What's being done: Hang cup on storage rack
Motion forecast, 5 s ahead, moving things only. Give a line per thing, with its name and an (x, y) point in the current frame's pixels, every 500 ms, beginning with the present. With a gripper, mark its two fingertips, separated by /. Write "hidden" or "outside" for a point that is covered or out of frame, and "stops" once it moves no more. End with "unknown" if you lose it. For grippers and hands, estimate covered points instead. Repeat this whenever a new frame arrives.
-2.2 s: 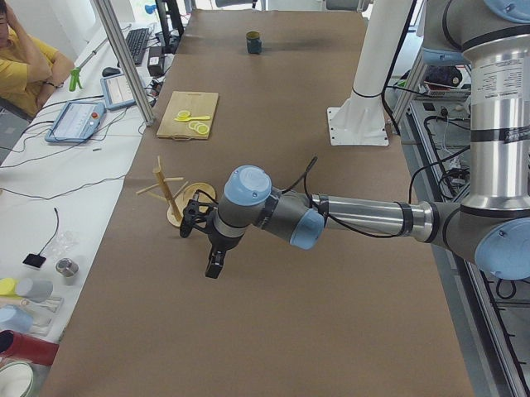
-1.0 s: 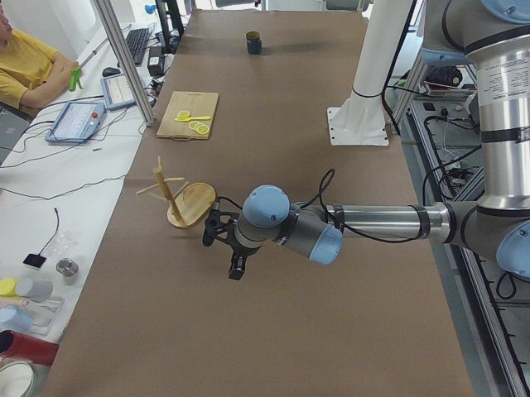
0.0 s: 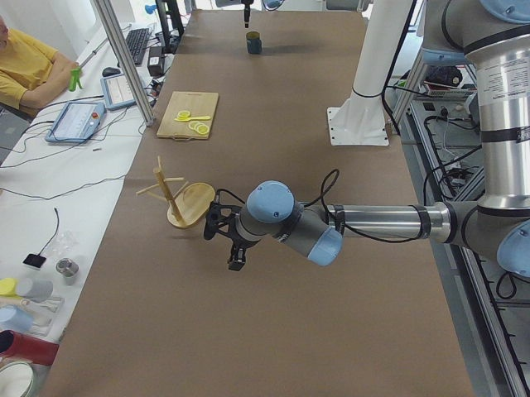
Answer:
dark teal cup: (254, 43) (254, 43) (254, 44) (251, 57) (249, 71) (253, 91) (261, 112) (263, 122) hidden hidden hidden
robot's left gripper: (231, 261)/(236, 231) (231, 259)/(236, 229) (229, 256)/(234, 225) (230, 253)/(235, 223) (230, 252)/(235, 222) (228, 250)/(234, 220) (225, 242)/(232, 214) (225, 220)/(237, 195) (225, 172)/(237, 156) (249, 135)/(259, 126) (266, 130)/(276, 123)
robot's right gripper: (247, 28)/(248, 21) (250, 36)/(250, 29) (252, 41)/(252, 37) (248, 39)/(248, 39) (245, 60)/(245, 60) (259, 88)/(259, 88) (263, 109)/(263, 108) (265, 115)/(265, 114) (264, 107)/(267, 102) (251, 72)/(253, 68) (246, 54)/(247, 49)

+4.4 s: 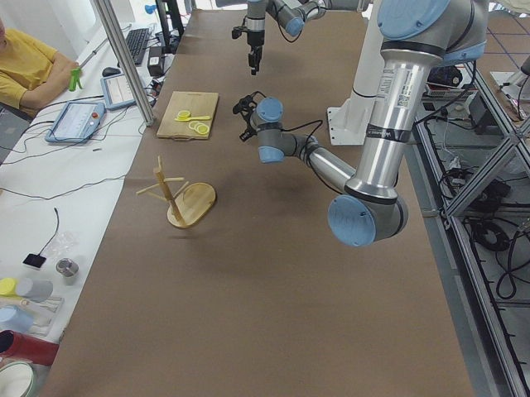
dark teal cup: hidden hidden hidden (265, 124) (265, 124) (265, 124) (265, 122) (264, 113) (257, 107) (230, 112) (204, 116)
robot's left gripper: (244, 138)/(254, 129) (264, 130)/(274, 122) (269, 131)/(279, 124) (266, 131)/(276, 125) (264, 135)/(272, 130) (264, 137)/(270, 133) (263, 136)/(269, 133) (265, 128)/(265, 127) (250, 120)/(251, 119) (221, 139)/(221, 138) (212, 138)/(211, 137)
robot's right gripper: (254, 77)/(257, 73) (246, 55)/(247, 50) stops

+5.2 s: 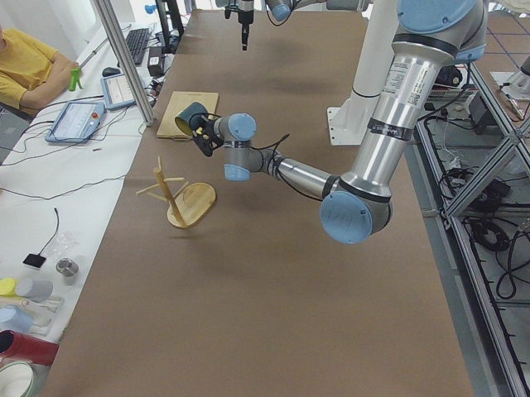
dark teal cup: (191, 118) (182, 127) (172, 136) (166, 144) (164, 151) (163, 157) (163, 162) stops
robot's left gripper: (204, 132)/(203, 131) (187, 133)/(186, 132) (182, 144)/(181, 143) (179, 147)/(178, 146) (176, 152)/(175, 152) (176, 157)/(175, 157) (180, 156)/(174, 156) (196, 150)/(176, 150) (204, 145)/(183, 139) (203, 145)/(187, 127) (205, 183)/(201, 157)

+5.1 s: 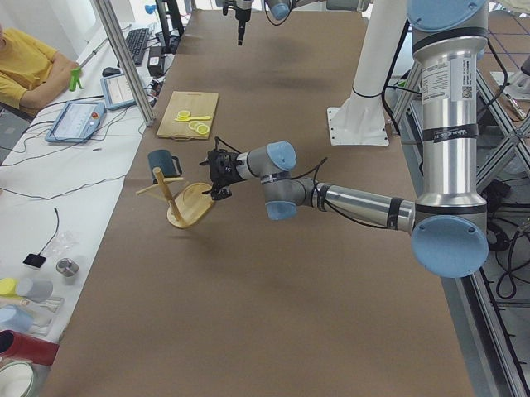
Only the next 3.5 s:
robot's left gripper: (203, 193)/(201, 167) (196, 249)/(205, 228) (201, 304)/(215, 284) (208, 301)/(218, 275) (228, 276)/(231, 248) (238, 272)/(240, 244) (241, 278)/(242, 250) (238, 280)/(240, 252)
robot's right gripper: (240, 46)/(241, 36) (241, 34)/(241, 24) (243, 29)/(242, 19) (244, 30)/(243, 20) (245, 26)/(244, 17) (248, 13)/(247, 5) (252, 10)/(250, 2) (253, 10)/(252, 3)

